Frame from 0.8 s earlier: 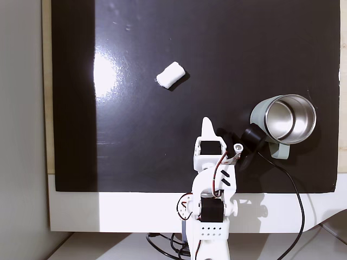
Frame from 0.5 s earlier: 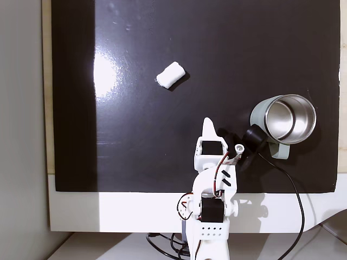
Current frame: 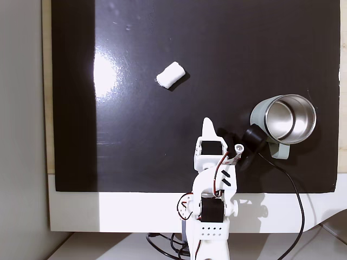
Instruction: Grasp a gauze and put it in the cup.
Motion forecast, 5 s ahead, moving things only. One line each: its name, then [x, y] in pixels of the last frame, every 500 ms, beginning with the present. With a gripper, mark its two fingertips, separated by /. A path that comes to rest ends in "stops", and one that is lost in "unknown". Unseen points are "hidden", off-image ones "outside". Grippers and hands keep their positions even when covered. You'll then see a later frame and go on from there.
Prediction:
white gauze roll: [171, 75] [171, 75] [171, 75] [171, 75] [171, 75] hidden hidden hidden hidden [228, 79] [272, 112]
gripper: [209, 120]/[209, 120] [206, 119]/[206, 119] [211, 105]/[211, 105] [190, 94]/[186, 82] [186, 85]/[172, 61] [181, 82]/[166, 61] [179, 86]/[167, 70] [176, 86]/[174, 82] [177, 81]/[174, 78] [220, 77]/[219, 71] [276, 117]/[278, 112]

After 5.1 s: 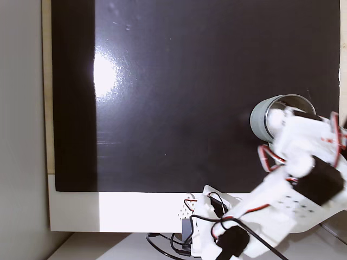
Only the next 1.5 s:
white gauze roll: [282, 120] [295, 130] [290, 124] [286, 122]
gripper: [285, 123]/[287, 118] [295, 131]/[297, 126] [288, 126]/[290, 122] [283, 126]/[292, 97]

